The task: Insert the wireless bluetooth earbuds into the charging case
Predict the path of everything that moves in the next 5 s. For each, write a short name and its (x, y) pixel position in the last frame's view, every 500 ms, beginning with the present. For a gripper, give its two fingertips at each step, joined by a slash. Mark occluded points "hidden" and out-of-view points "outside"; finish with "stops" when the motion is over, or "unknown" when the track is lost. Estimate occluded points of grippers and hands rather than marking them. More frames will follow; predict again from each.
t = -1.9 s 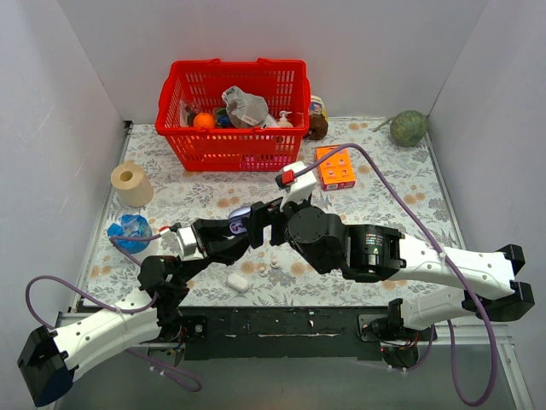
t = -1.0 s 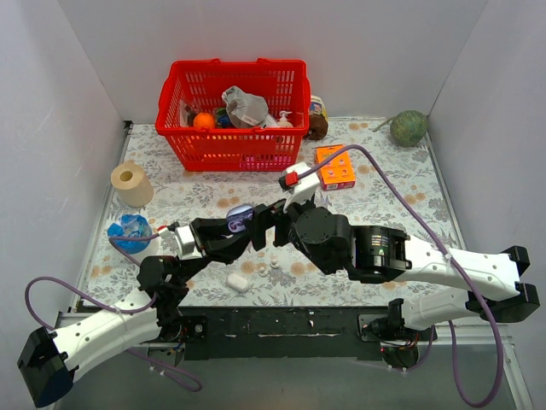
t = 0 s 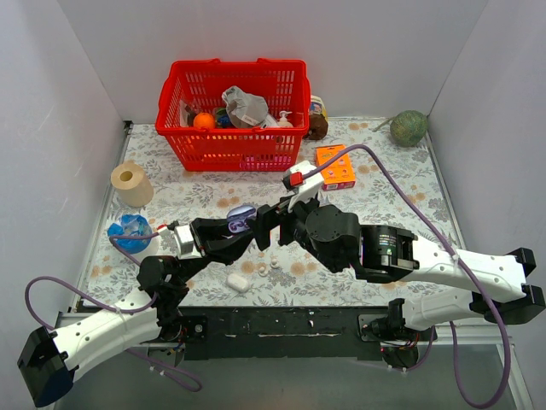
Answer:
purple charging case: (241, 219) (242, 220) (242, 220) (241, 220) (240, 220) (239, 221) (237, 215) (224, 211) (210, 213) (201, 215) (191, 215)
purple earbud: hidden (250, 221) (249, 223) (249, 222) (248, 221) hidden (250, 329) (251, 329) (251, 329) (251, 329) hidden
robot's left gripper: (254, 217)/(259, 227) (254, 219)/(259, 228) (254, 220)/(259, 229) (253, 219)/(258, 229) (252, 219)/(257, 229) (252, 219)/(256, 229) (250, 215)/(255, 224) (234, 211)/(241, 215) (214, 213)/(221, 214) (210, 218)/(217, 219) (199, 215)/(206, 215)
robot's right gripper: (248, 218)/(280, 199) (248, 218)/(279, 199) (250, 214)/(281, 197) (244, 223)/(273, 202) (243, 223)/(272, 203) (246, 218)/(276, 199) (250, 219)/(279, 199) (305, 248)/(331, 237) (272, 302)/(283, 284) (249, 322)/(260, 304) (240, 305)/(253, 298)

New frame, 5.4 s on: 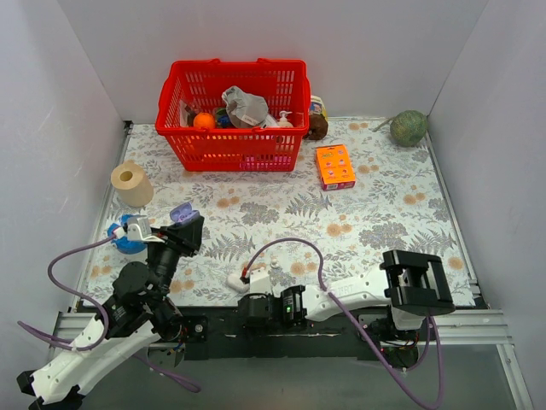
purple charging case: (184, 214) (182, 216) (180, 217) (192, 219) (207, 220) (227, 227) (232, 233) stops
purple earbud: hidden hidden hidden hidden (303, 253) (300, 256) (299, 263) (299, 264) (298, 264) hidden hidden
robot's left gripper: (193, 216)/(200, 215) (190, 219)/(197, 218) (190, 219)/(197, 218) (191, 219)/(197, 218) (215, 223)/(221, 224) (236, 233)/(242, 234) (240, 239)/(246, 239) (237, 243)/(243, 242) stops
robot's right gripper: (248, 329)/(262, 323) (249, 327)/(262, 322) (256, 322)/(260, 321) (265, 305)/(265, 305) (308, 250)/(308, 250) (303, 251)/(303, 251) (301, 248)/(314, 247) (311, 272)/(323, 268) (300, 259)/(312, 256) (298, 259)/(308, 256) (301, 259)/(307, 258)

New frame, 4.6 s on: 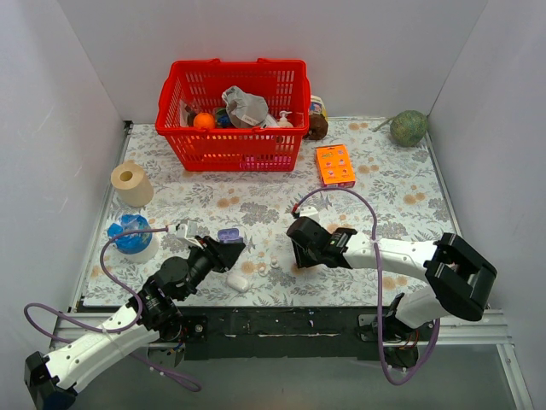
purple charging case: (230, 237) (231, 236) (231, 229) (256, 230) (286, 235) (286, 231) (283, 229) (283, 229) (282, 229) (267, 229) (261, 237)
purple earbud: hidden hidden (299, 255) hidden hidden hidden (290, 230) (289, 229) (288, 228) (273, 228) (267, 236)
robot's left gripper: (237, 242)/(243, 243) (238, 243)/(243, 243) (240, 237)/(245, 238) (268, 243)/(273, 248) (290, 240)/(294, 246) (294, 234)/(297, 241) (291, 234)/(293, 241) (290, 235)/(293, 242) (290, 235)/(293, 242) (282, 236)/(283, 241) (273, 246)/(272, 251)
robot's right gripper: (298, 259)/(308, 256) (302, 259)/(306, 258) (305, 257)/(307, 257) (291, 211)/(293, 211) (296, 239)/(298, 238) (295, 229)/(297, 229) (292, 228)/(294, 227) (289, 228)/(295, 227) (285, 223)/(295, 221) (302, 210)/(313, 206) (304, 225)/(331, 207)

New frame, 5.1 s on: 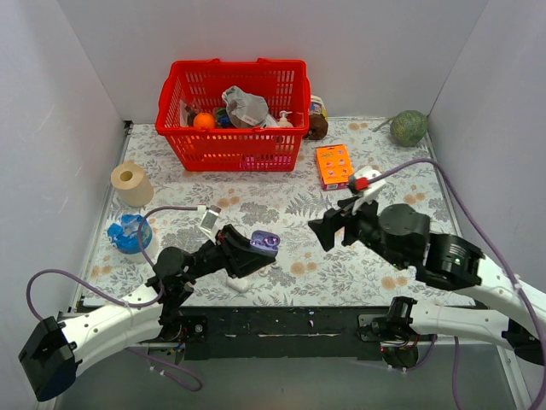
purple charging case: (265, 242) (270, 261) (270, 269) (268, 271) (266, 272) (266, 274) (265, 273) (262, 265) stops
purple earbud: (271, 241) (276, 261) (276, 269) (273, 271) (271, 272) (272, 274) (272, 272) (269, 264) stops
robot's left gripper: (275, 252)/(275, 256) (277, 274)/(276, 277) (276, 282)/(277, 284) (275, 284)/(274, 287) (273, 285)/(272, 289) (272, 287)/(271, 290) (271, 285)/(271, 289) (268, 270)/(267, 276) stops
robot's right gripper: (308, 221)/(336, 203) (281, 251)/(300, 226) (277, 270)/(294, 247) (274, 273)/(291, 251) (273, 272)/(291, 251) (275, 264)/(295, 246) (278, 259)/(297, 241) (279, 255)/(297, 236) (276, 253)/(286, 236) (274, 253)/(282, 240) (270, 257)/(277, 244)

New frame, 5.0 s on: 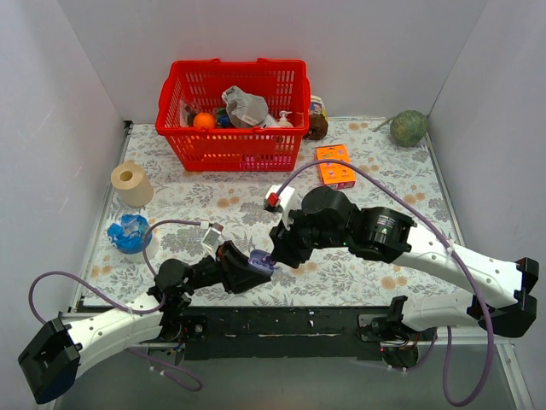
robot's left gripper: (271, 271)/(270, 276) (270, 272)/(270, 277) (270, 272)/(269, 277) (270, 272)/(269, 277) (270, 272)/(269, 278) (270, 273)/(269, 278) (268, 268)/(268, 274) (267, 260)/(267, 268) stops
robot's right gripper: (270, 257)/(276, 244) (266, 257)/(271, 247) (266, 257)/(270, 249) (266, 260)/(270, 253) (268, 257)/(268, 256) (268, 258)/(268, 258) (269, 257)/(269, 257) (270, 251)/(270, 251) (268, 249)/(268, 249) stops

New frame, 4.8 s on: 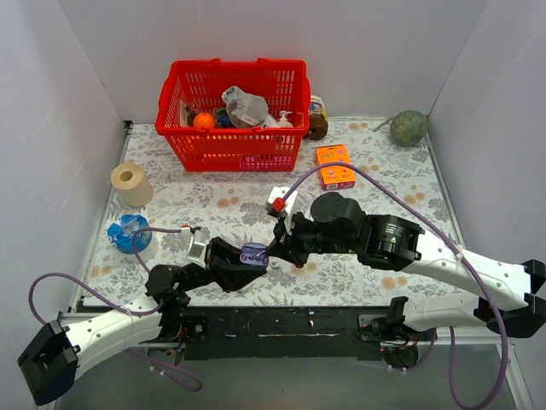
purple charging case: (254, 255) (255, 255) (255, 255) (256, 255) (257, 256) (254, 255) (251, 249) (246, 246) (239, 244) stops
purple earbud: (262, 256) (262, 257) (262, 257) (264, 258) (264, 260) (264, 259) (286, 294) hidden hidden hidden hidden
robot's left gripper: (266, 259)/(266, 268) (266, 259)/(266, 268) (266, 259)/(266, 267) (267, 260)/(267, 268) (267, 261)/(267, 269) (266, 259)/(266, 268) (264, 255)/(265, 263) (254, 249)/(256, 255) (248, 249)/(251, 254) stops
robot's right gripper: (265, 251)/(265, 251) (267, 248)/(267, 248) (267, 252)/(267, 252) (268, 255)/(268, 255) (267, 258)/(267, 258) (270, 267)/(270, 267) (277, 247)/(281, 239) (306, 293)/(314, 283) (295, 312)/(308, 292) (291, 313)/(299, 300) (293, 314)/(299, 303)

